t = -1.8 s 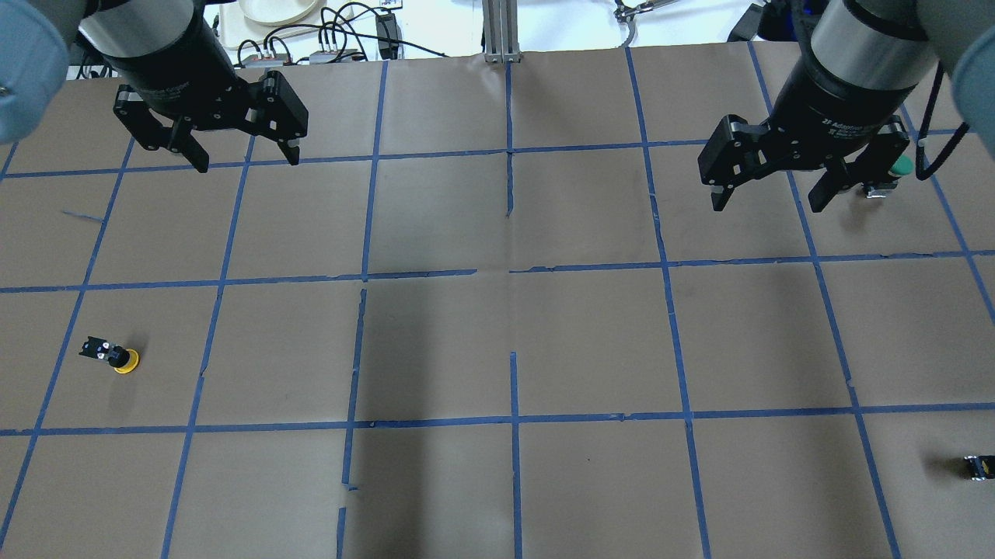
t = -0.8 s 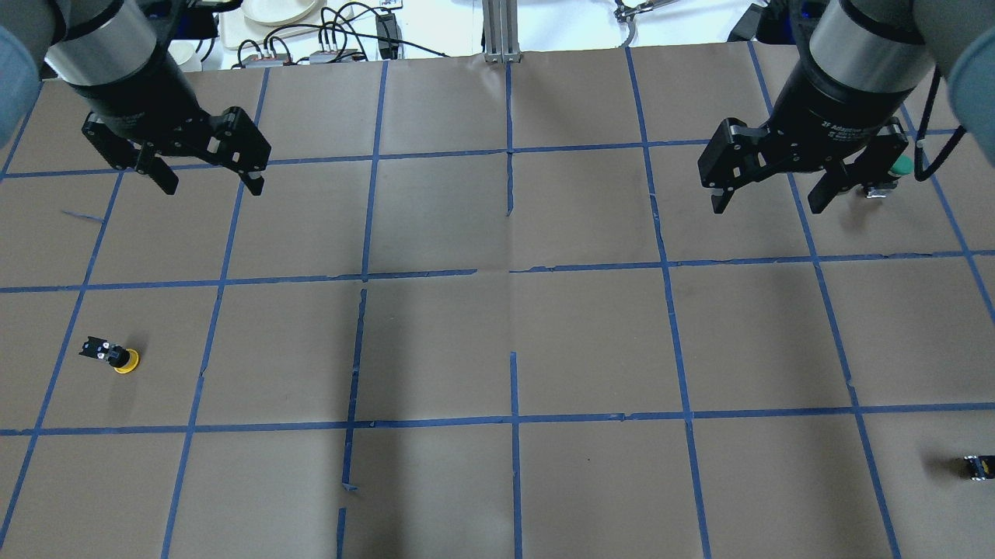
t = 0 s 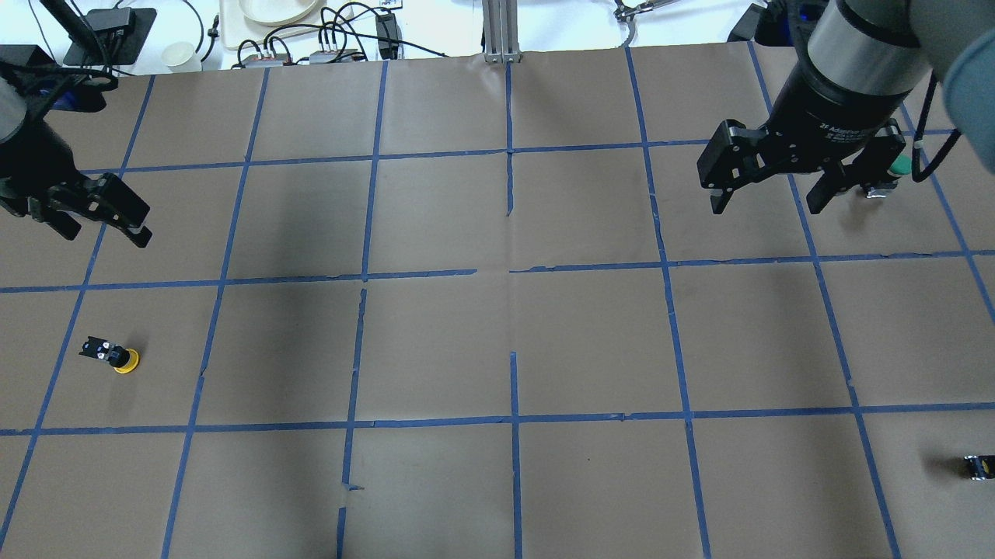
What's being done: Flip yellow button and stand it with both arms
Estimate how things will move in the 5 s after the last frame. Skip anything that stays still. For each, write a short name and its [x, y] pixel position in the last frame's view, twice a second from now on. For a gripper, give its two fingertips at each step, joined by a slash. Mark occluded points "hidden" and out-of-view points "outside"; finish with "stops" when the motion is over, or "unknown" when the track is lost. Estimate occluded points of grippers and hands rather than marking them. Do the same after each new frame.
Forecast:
yellow push button: [110, 356] [110, 356] [110, 356] [110, 356] [110, 356] [110, 356] [117, 352] [160, 330] [204, 308] [307, 273] [415, 215]
robot's left gripper: [61, 241]/[125, 250] [35, 293]/[91, 305] [60, 332]/[108, 346] [74, 334]/[121, 349] [81, 341]/[129, 354] [81, 346]/[127, 356] [94, 350]/[120, 356] [104, 339]/[126, 344] [176, 303]/[198, 307] [301, 270]/[320, 268] [421, 225]/[434, 209]
robot's right gripper: [718, 207]/[806, 208] [718, 209]/[806, 210] [718, 209]/[806, 210] [717, 209]/[805, 210] [717, 199]/[805, 200] [717, 196]/[805, 197] [717, 194]/[804, 197] [720, 195]/[807, 198] [737, 194]/[824, 200] [718, 176]/[799, 211] [672, 148]/[730, 213]

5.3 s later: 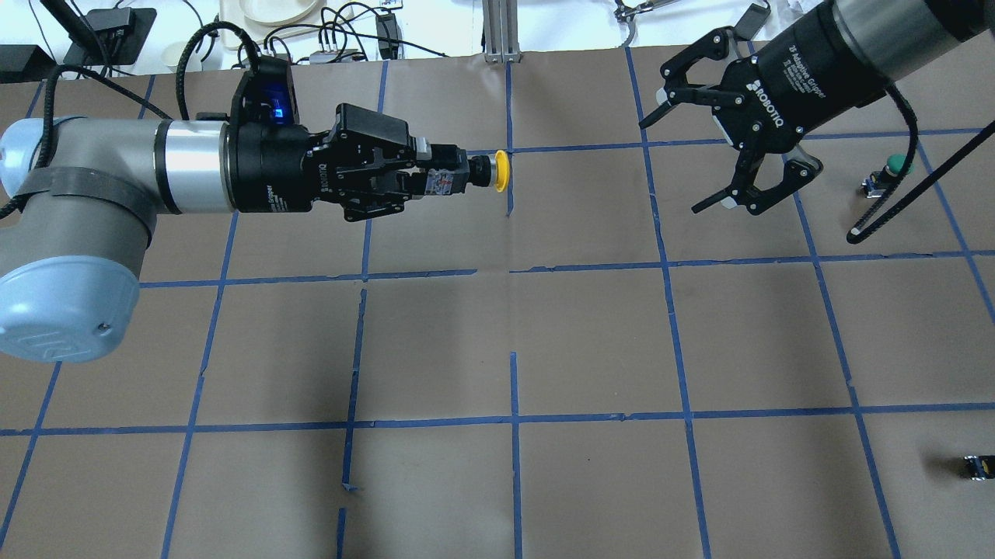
yellow push button: [465, 171] [505, 154] [518, 133] [519, 129] [519, 129] [519, 130] [529, 133] [599, 152] [669, 171] [750, 203] [852, 260]
robot's left gripper: [453, 186]/[459, 163] [505, 163]/[508, 132] [511, 151]/[513, 117] [512, 147]/[513, 111] [512, 147]/[513, 111] [512, 148]/[513, 112] [510, 150]/[511, 104] [497, 168]/[496, 81] [480, 183]/[495, 108] [427, 206]/[465, 151] [349, 210]/[404, 168]
robot's right gripper: [647, 129]/[695, 205] [600, 74]/[635, 170] [563, 80]/[599, 180] [548, 85]/[580, 186] [545, 88]/[574, 182] [542, 111]/[559, 166] [542, 116]/[556, 160] [565, 106]/[578, 149] [669, 118]/[685, 154] [757, 185]/[783, 209] [855, 236]/[887, 251]

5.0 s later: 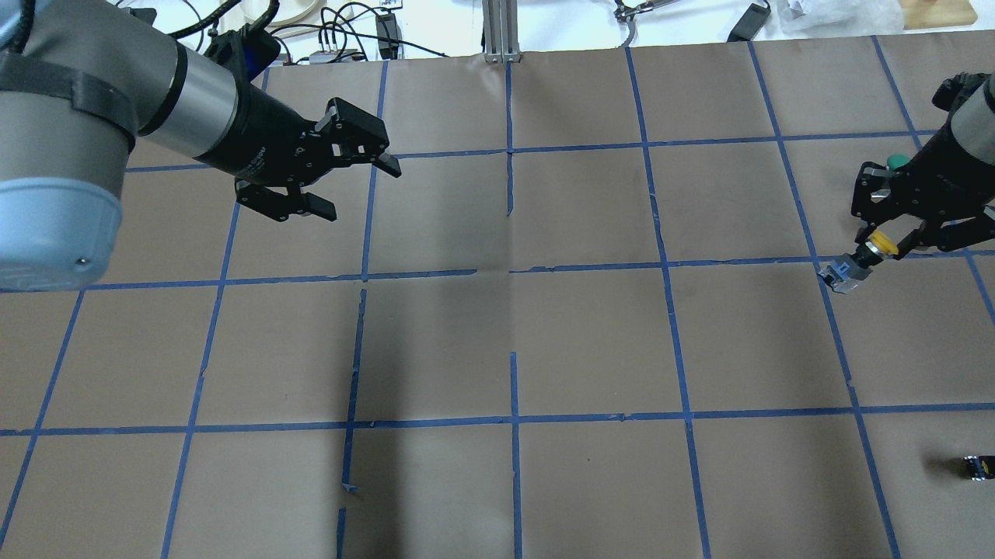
yellow push button: [857, 262] [903, 268] hidden hidden hidden hidden hidden hidden hidden [936, 301] [936, 301]
robot's left gripper: [345, 211]/[401, 169] [254, 211]/[327, 192] [216, 206]/[294, 209] [223, 206]/[300, 212] [216, 208]/[293, 214] [212, 206]/[290, 211] [203, 196]/[282, 201] [200, 177]/[279, 182] stops
robot's right gripper: [857, 237]/[890, 251] [905, 245]/[938, 256] [948, 259]/[982, 269] [955, 272]/[987, 283] [953, 275]/[984, 287] [946, 275]/[975, 288] [941, 280]/[970, 293] [926, 270]/[993, 295] [925, 259]/outside [913, 241]/outside [853, 225]/[937, 247]

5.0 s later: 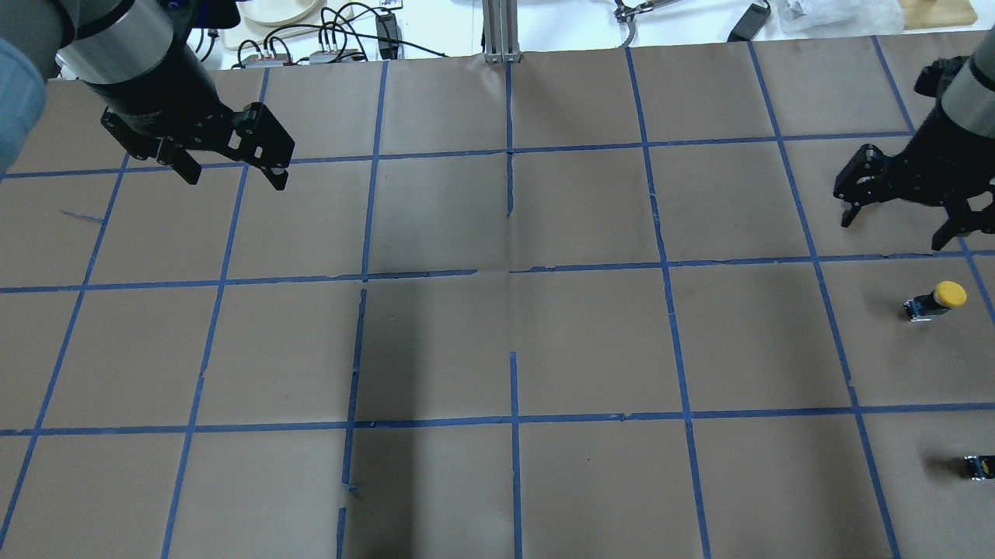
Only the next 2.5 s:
robot's right gripper: [849, 223]/[932, 244] [753, 212]/[841, 223] [724, 245]/[814, 253] [716, 240]/[804, 250] stops

